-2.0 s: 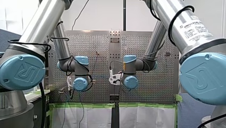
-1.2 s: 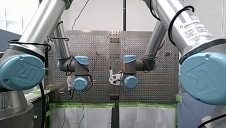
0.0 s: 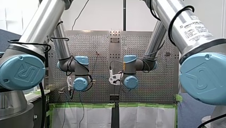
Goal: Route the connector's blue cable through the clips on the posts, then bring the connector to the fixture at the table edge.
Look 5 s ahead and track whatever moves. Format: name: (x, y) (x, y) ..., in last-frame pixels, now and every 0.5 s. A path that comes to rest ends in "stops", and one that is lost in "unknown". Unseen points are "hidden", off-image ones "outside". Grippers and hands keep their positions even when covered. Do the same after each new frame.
thin blue cable with connector: (80, 96) (80, 96) (80, 96) (80, 96) (80, 96) (80, 96) (80, 96) (78, 96) (77, 96) (79, 94) (80, 91)
robot's left gripper: (89, 78) (89, 78) (89, 78) (89, 78) (89, 78) (89, 78) (89, 78) (86, 79) (85, 81) (87, 77) (87, 70)

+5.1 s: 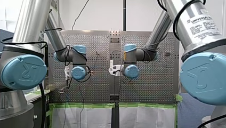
thin blue cable with connector: (80, 90) (80, 88) (81, 86) (82, 84) (83, 82) (84, 81) stops
robot's left gripper: (86, 70) (86, 68) (85, 66) (86, 62) (87, 58) (87, 55) (86, 53) (87, 55) stops
robot's right gripper: (121, 69) (122, 57) (124, 56) (126, 53) (126, 51) (127, 53) (126, 52) (126, 52) (128, 51) (131, 53) (133, 51)

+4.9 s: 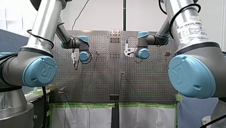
thin blue cable with connector: (82, 80) (84, 80) (86, 80) (84, 80) (87, 80) (91, 80) (92, 80) stops
robot's left gripper: (87, 55) (89, 55) (89, 57) (86, 59) (89, 57) (91, 58) (92, 55) (91, 52) (93, 51) (94, 53) (94, 53)

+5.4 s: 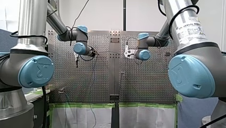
robot's left gripper: (94, 53) (94, 54) (99, 49) (105, 51) (105, 51) (105, 51) (106, 53) stops

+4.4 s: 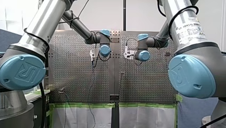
robot's left gripper: (105, 54) (105, 53) (105, 56) (106, 59) (107, 61) (109, 69) (110, 73) (111, 75) (111, 75) (112, 74) (113, 75)
robot's right gripper: (131, 55) (131, 55) (132, 56) (132, 59) (134, 63) (135, 67) (135, 74) (137, 74) (140, 76) stops

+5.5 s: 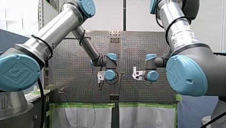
robot's left gripper: (115, 75) (115, 76) (117, 75) (117, 74) (116, 75) (117, 74) (118, 73) (118, 71) (117, 71) (118, 72) (119, 73)
robot's right gripper: (141, 75) (143, 74) (144, 74) (144, 74) (144, 74) (144, 73) (145, 73) stops

